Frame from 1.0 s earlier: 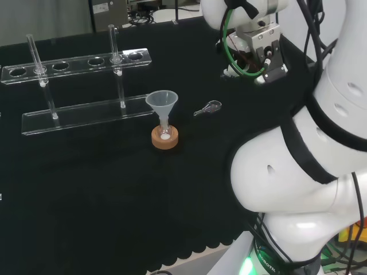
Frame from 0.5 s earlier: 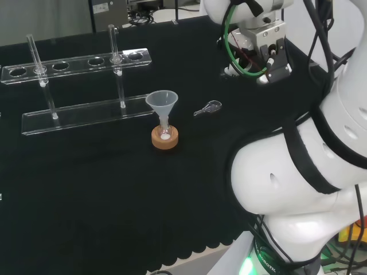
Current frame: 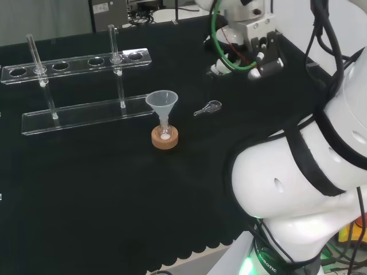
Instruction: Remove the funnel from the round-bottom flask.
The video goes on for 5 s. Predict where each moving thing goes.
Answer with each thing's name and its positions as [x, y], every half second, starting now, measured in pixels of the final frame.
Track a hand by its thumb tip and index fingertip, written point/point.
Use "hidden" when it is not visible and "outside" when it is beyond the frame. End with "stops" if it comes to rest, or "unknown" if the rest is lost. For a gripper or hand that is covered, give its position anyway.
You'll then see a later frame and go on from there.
translucent plastic funnel: [163, 106] [163, 106] [163, 106] [163, 106] [163, 106] [163, 106] [163, 106] [163, 106] [163, 106] [162, 96] [164, 86]
five-fingered robot hand: [209, 75]/[205, 44] [185, 79]/[181, 50] [170, 91]/[166, 61] [159, 101]/[153, 71] [155, 107]/[148, 78] [157, 113]/[147, 84] [158, 116]/[148, 89] [160, 118]/[150, 92] [162, 119]/[153, 96] [162, 109]/[153, 85] [163, 98]/[155, 74]

